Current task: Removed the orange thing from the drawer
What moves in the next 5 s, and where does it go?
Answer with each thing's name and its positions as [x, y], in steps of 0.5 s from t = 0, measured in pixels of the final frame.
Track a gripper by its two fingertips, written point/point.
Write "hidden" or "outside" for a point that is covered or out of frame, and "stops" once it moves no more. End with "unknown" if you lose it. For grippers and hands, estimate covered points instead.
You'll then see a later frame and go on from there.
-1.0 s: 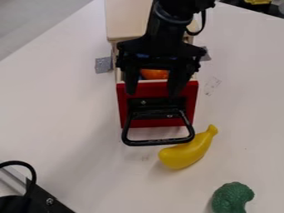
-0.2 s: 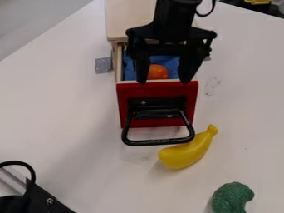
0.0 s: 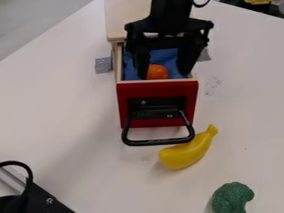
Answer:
orange toy carrot: [154, 73] [154, 73] [154, 73] [154, 73] [154, 73] [152, 74] [151, 73] [154, 63] [165, 36] [131, 40] [99, 49]
black robot gripper: [142, 78]/[184, 74] [139, 86]/[169, 72] [143, 85]/[168, 69] [152, 75]/[173, 59] [148, 82]/[171, 68] [143, 89]/[165, 77] [142, 89]/[163, 78] [144, 80]/[167, 69] [156, 55]/[180, 44] [120, 58]/[146, 49] [85, 66]/[112, 60]

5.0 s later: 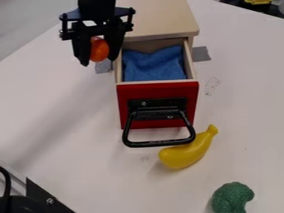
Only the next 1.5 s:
orange toy carrot: [99, 49] [74, 62] [67, 82] [66, 94]
black robot gripper: [85, 66]/[112, 60] [60, 78]/[87, 73] [55, 96]/[80, 92] [54, 106]/[77, 103]

